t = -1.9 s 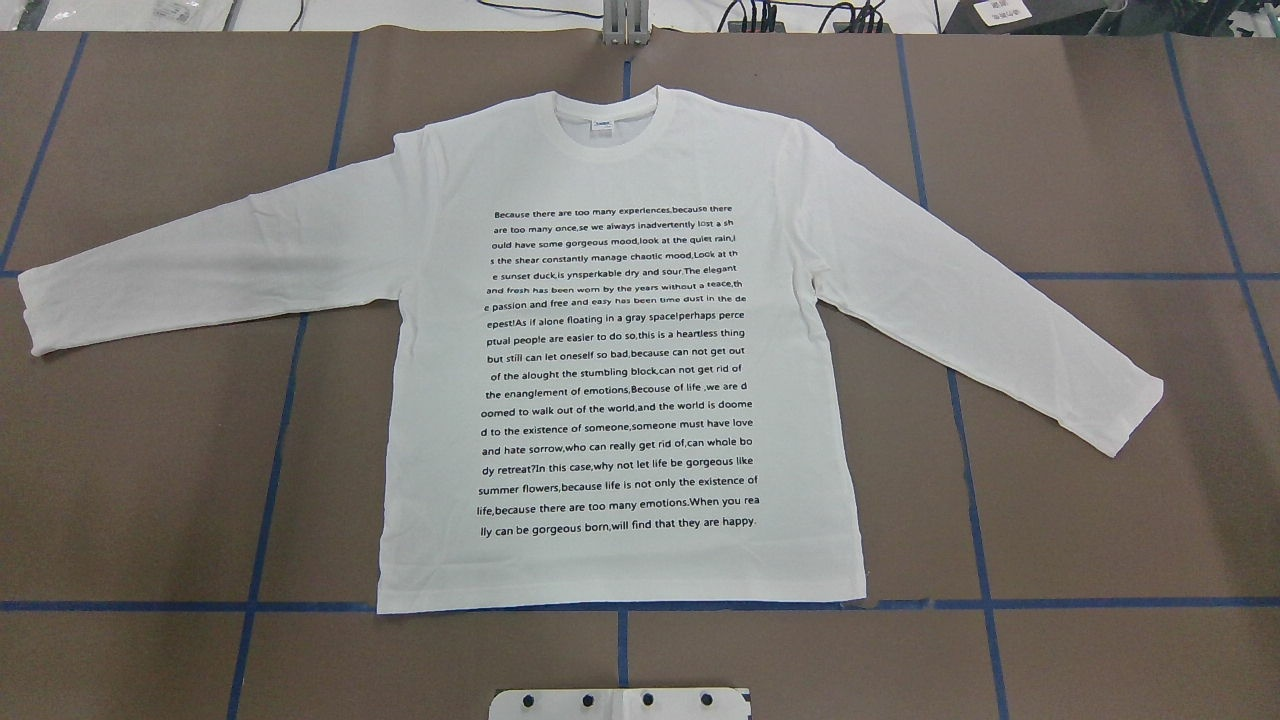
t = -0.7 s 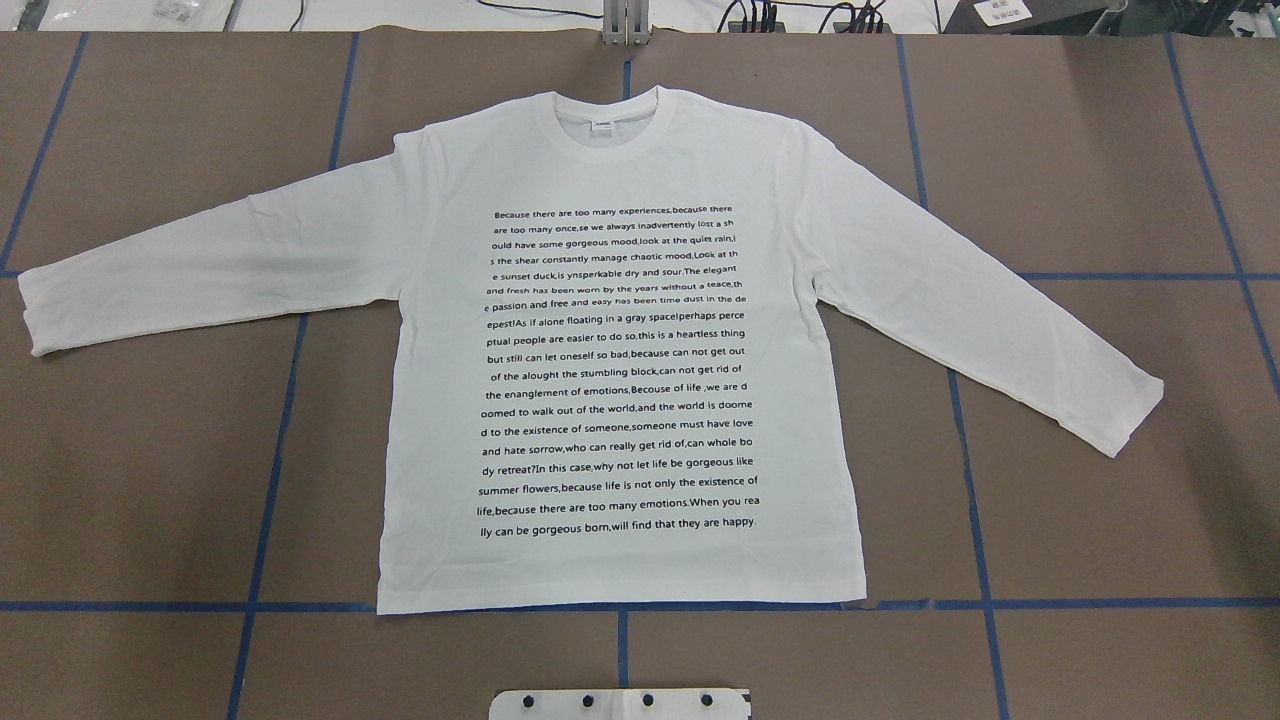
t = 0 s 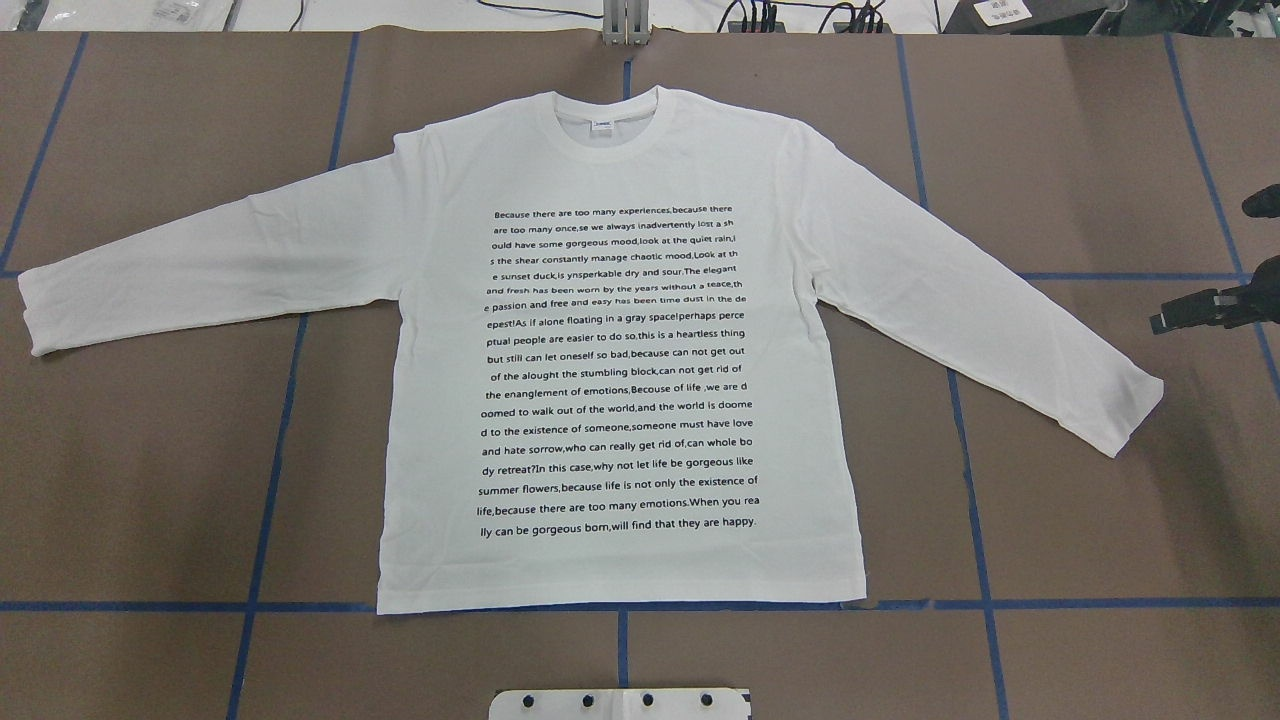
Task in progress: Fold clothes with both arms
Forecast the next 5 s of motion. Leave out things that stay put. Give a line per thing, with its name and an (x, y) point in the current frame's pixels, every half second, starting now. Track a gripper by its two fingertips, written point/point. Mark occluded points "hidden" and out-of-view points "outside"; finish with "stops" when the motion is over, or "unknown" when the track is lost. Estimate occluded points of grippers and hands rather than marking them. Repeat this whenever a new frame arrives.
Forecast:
white long-sleeve printed shirt: (606, 340) (606, 340) (606, 340) (606, 340) (606, 340) (606, 340) (606, 340) (605, 340) (598, 337) (586, 337) (578, 340)
robot's right gripper: (1155, 327)/(1221, 322) (1120, 362)/(1184, 360) (1100, 394)/(1169, 391) (1103, 399)/(1174, 395) (1109, 401)/(1177, 397) (1117, 402)/(1163, 400) (1129, 394)/(1149, 393) (1125, 373)/(1126, 373) (1040, 309)/(1041, 309) (871, 183)/(872, 183) (715, 77)/(716, 78)

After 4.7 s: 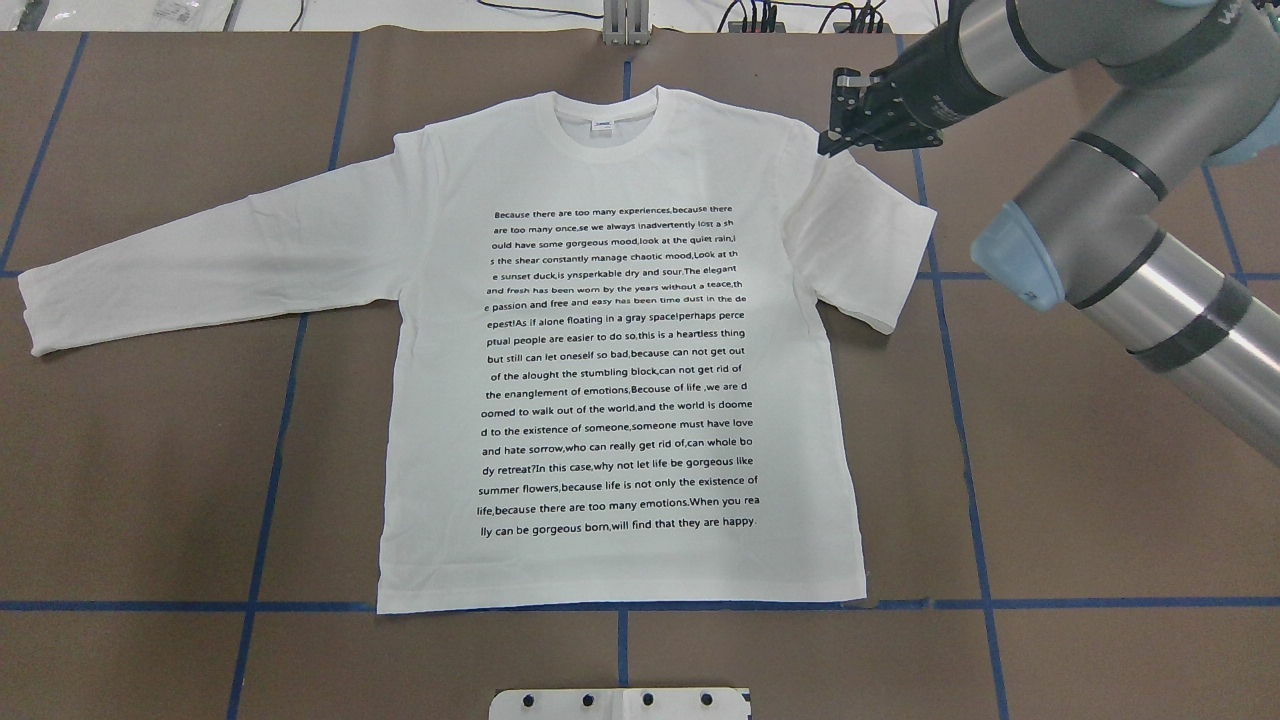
robot's left gripper: outside outside outside outside outside outside outside outside outside/(7, 262) outside/(49, 293) outside/(55, 298)
robot's right gripper: (825, 150)/(826, 150) (655, 59)/(656, 59) (519, 129)/(521, 129) (487, 182)/(488, 182) (459, 218)/(460, 219) (406, 205)/(446, 209) (391, 192)/(473, 203) (514, 168)/(595, 175) (723, 165)/(803, 156) (857, 163)/(937, 146) (876, 171)/(956, 156)

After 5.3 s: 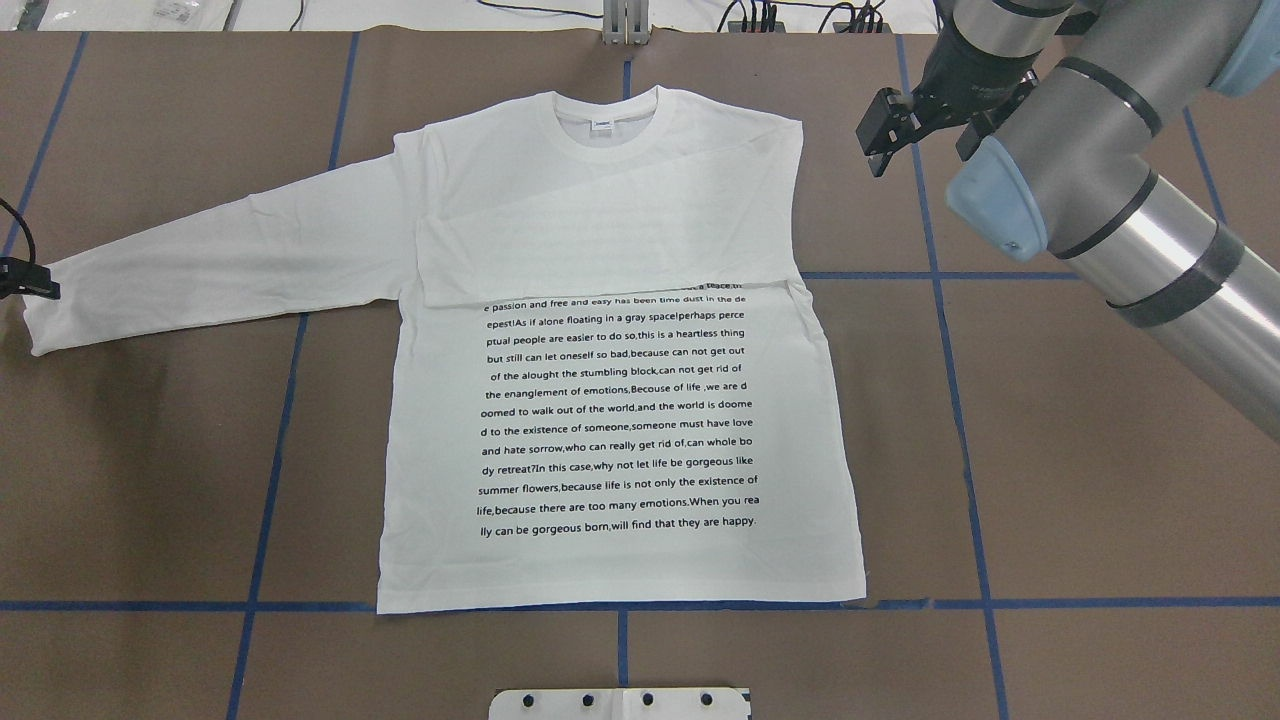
white long-sleeve printed shirt: (566, 346) (566, 346) (566, 346) (566, 346) (570, 346) (576, 346) (594, 350) (608, 354) (615, 357) stops
robot's left gripper: outside/(52, 297) outside/(59, 303) (17, 310)/(56, 306) (35, 308)/(47, 307) (61, 302)/(63, 302) (125, 268)/(127, 268) (285, 183)/(287, 182) (527, 119)/(529, 118) (663, 114)/(665, 112) (694, 178)/(697, 177) (752, 261)/(754, 260)
robot's right gripper: (877, 171)/(957, 156) (876, 172)/(956, 158) (876, 172)/(956, 158) (875, 172)/(956, 157) (881, 170)/(961, 156) (933, 195)/(1014, 181) (1021, 246)/(1104, 234) (1092, 284)/(1175, 272) stops

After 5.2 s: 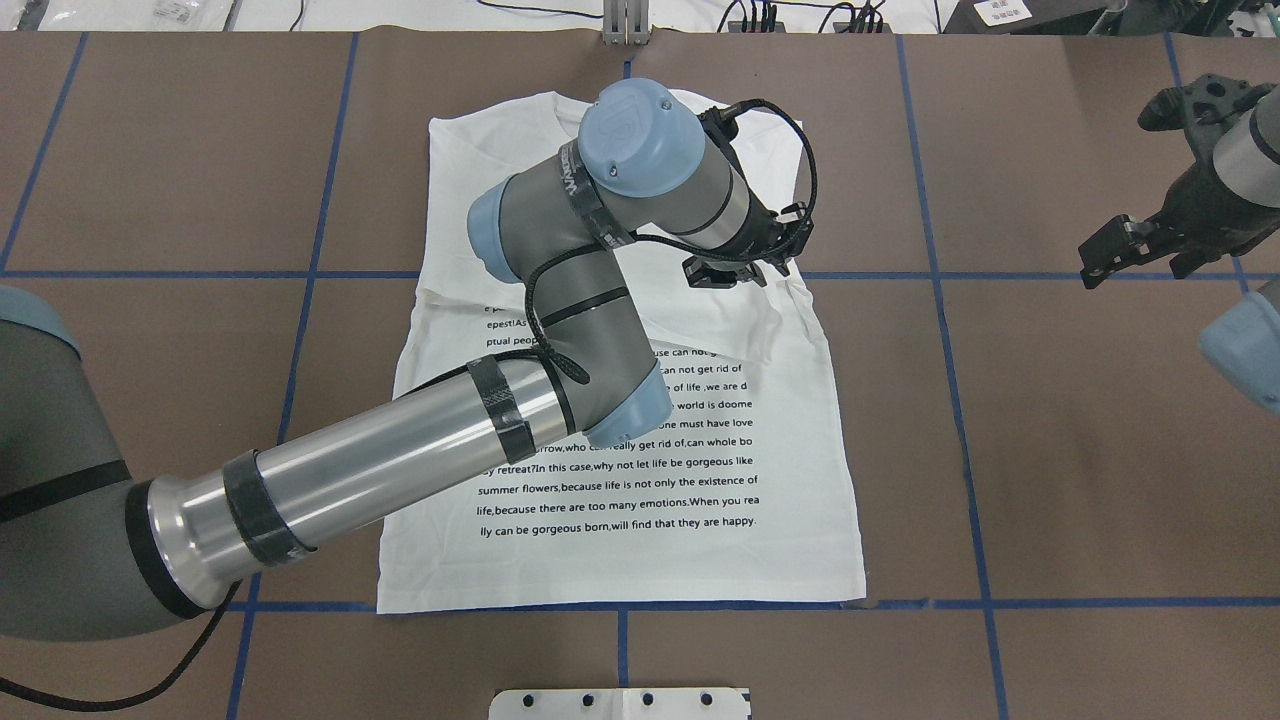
robot's left gripper: (764, 275)/(776, 269) (735, 279)/(800, 248) (624, 288)/(696, 259) (459, 324)/(539, 310) (393, 338)/(478, 329) (389, 338)/(474, 329) (389, 338)/(474, 329) (389, 337)/(474, 328) (388, 337)/(474, 328) (387, 337)/(472, 328) (340, 369)/(423, 359)
robot's right gripper: (1088, 282)/(1172, 272) (1066, 273)/(1147, 264) (962, 308)/(1042, 310) (879, 423)/(959, 430) (862, 540)/(938, 545) (819, 578)/(895, 580) (793, 575)/(871, 578) (810, 578)/(885, 580) (829, 583)/(864, 585) (839, 582)/(844, 582) (828, 566)/(832, 567)

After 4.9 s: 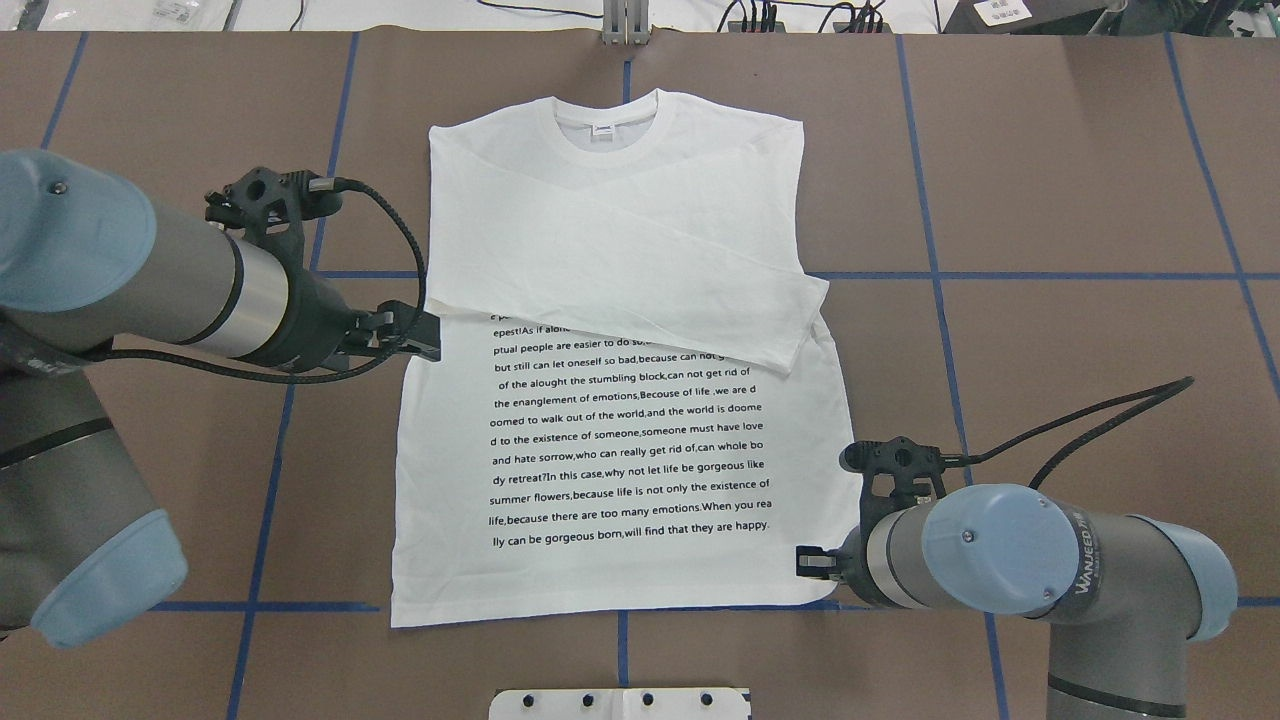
white long-sleeve printed shirt: (624, 366) (623, 364) (622, 362) (622, 362) (622, 362) (622, 362) (622, 362) (622, 362) (622, 362) (620, 364) (615, 394)
robot's left gripper: (353, 360)/(436, 350) (310, 472)/(387, 451) (348, 585)/(422, 555) (375, 594)/(439, 568) (376, 598)/(435, 574) (381, 622)/(439, 599) (385, 624)/(433, 605) (396, 622)/(428, 609) (418, 616)/(421, 615) (411, 617)/(414, 615) (380, 638)/(383, 637)
robot's right gripper: (830, 569)/(834, 570) (826, 543)/(830, 543) (824, 529)/(829, 530) (818, 525)/(822, 526) (817, 525)/(821, 526) (817, 525)/(821, 525) (817, 524)/(821, 525) (818, 523)/(822, 523) (819, 521)/(823, 521) (825, 520)/(829, 520) (872, 567)/(876, 568)

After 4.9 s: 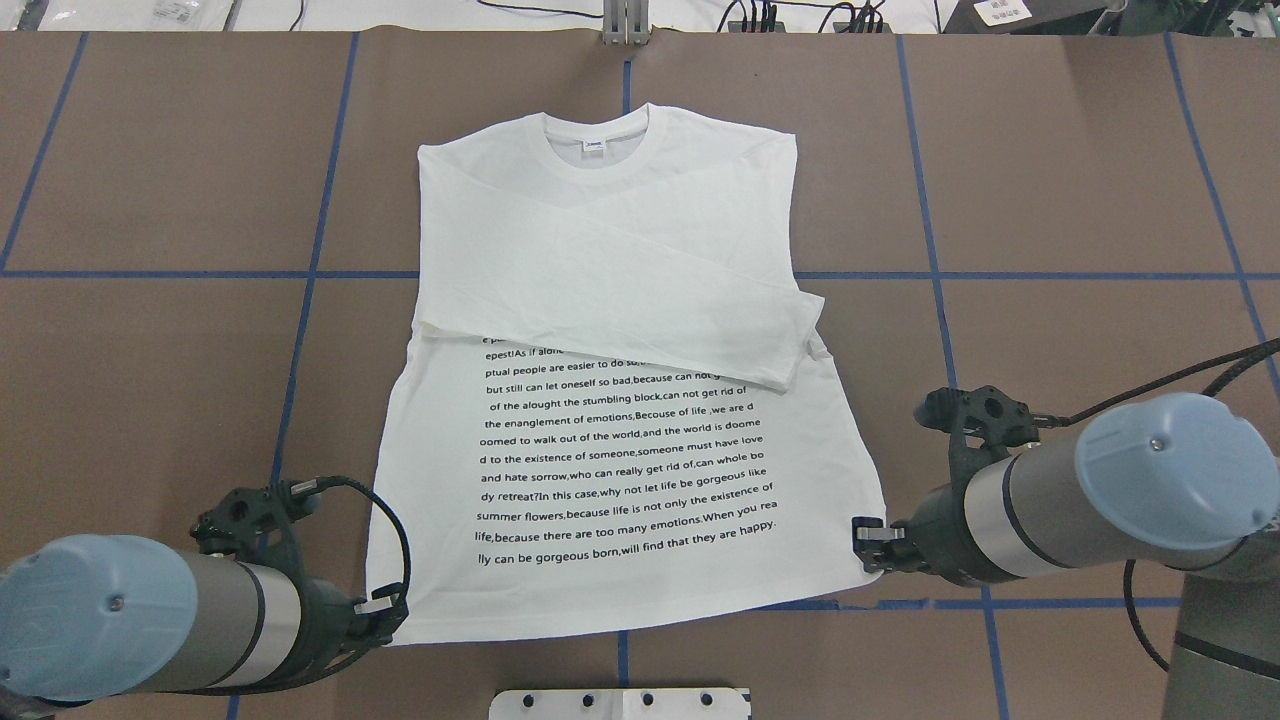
white long-sleeve printed shirt: (614, 384) (621, 453) (622, 455) (621, 406) (616, 348) (610, 331) stops
robot's left gripper: (387, 632)/(390, 631) (370, 716)/(374, 715) outside (331, 548)/(334, 546) (380, 357)/(383, 355) (364, 254)/(366, 253) (384, 231)/(387, 230) (386, 231)/(388, 230) (396, 226)/(399, 225) (399, 225)/(407, 222) (363, 230)/(424, 204)
robot's right gripper: (864, 557)/(869, 557) (911, 634)/(915, 634) (925, 636)/(930, 637) (875, 444)/(879, 445) (850, 263)/(854, 265) (810, 197)/(814, 199) (796, 172)/(799, 173) (800, 178)/(803, 180) (784, 174)/(787, 175) (776, 184)/(780, 185) (766, 182)/(813, 194)

